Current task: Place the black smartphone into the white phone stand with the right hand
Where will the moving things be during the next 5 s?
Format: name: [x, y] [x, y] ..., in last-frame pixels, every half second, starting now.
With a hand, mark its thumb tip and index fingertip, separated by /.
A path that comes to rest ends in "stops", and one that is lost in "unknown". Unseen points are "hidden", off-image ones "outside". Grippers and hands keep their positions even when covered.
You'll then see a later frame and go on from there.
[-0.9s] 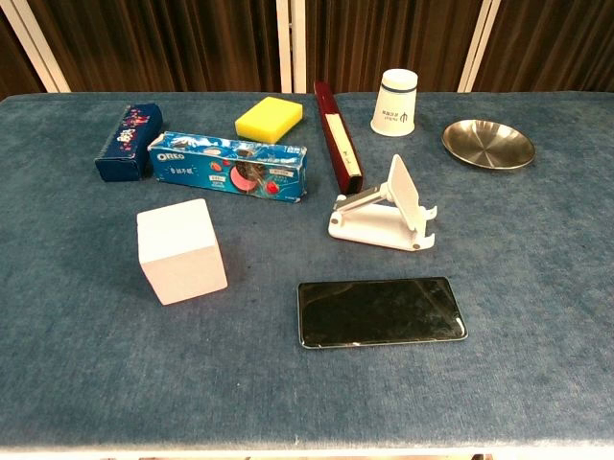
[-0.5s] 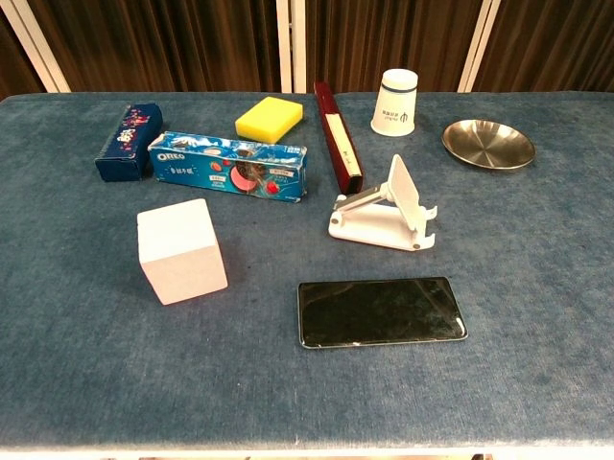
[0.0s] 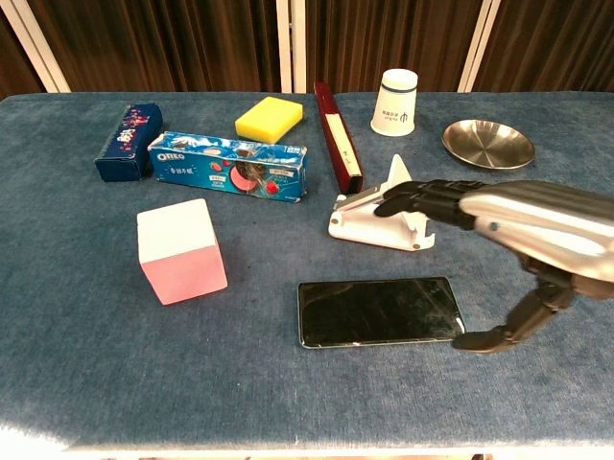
black smartphone: [380, 312] [380, 312] [380, 312] [380, 312] [359, 299] [356, 280] [412, 174] [427, 128] [401, 130] [396, 142] [404, 166]
right robot hand: [455, 343]/[376, 213] [383, 345]/[327, 252] [355, 357]/[309, 280] [350, 355]/[309, 280] [329, 337]/[293, 256] [329, 316]/[292, 227] [386, 195]/[366, 96] [405, 130]/[403, 45] [383, 130]/[385, 47] [378, 146]/[379, 63] [379, 158]/[376, 64]

